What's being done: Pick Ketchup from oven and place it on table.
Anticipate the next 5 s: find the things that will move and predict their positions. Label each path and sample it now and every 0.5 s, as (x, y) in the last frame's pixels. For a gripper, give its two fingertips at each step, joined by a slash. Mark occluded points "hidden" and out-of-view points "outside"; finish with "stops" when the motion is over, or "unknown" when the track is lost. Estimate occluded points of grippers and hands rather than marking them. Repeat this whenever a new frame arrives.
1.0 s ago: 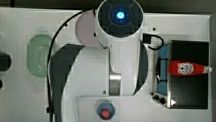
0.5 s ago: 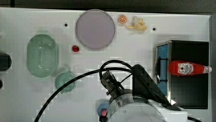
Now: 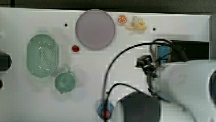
red ketchup bottle: hidden (188, 68) (188, 68) hidden (191, 67) (201, 63) hidden (117, 52) (122, 58) hidden hidden
gripper: (152, 88)/(141, 66) (186, 83)/(182, 62) (198, 80)/(198, 62) (183, 75)/(183, 58) (185, 71)/(186, 59) (193, 66)/(189, 49) (122, 48)/(112, 35) (117, 69)/(109, 60) (119, 76)/(113, 68) (117, 69)/(108, 57) (119, 66)/(108, 52)

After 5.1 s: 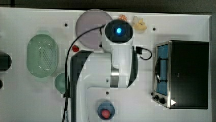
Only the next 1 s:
gripper: (121, 61)/(109, 45) (124, 60)/(109, 40) (128, 63)/(114, 44)

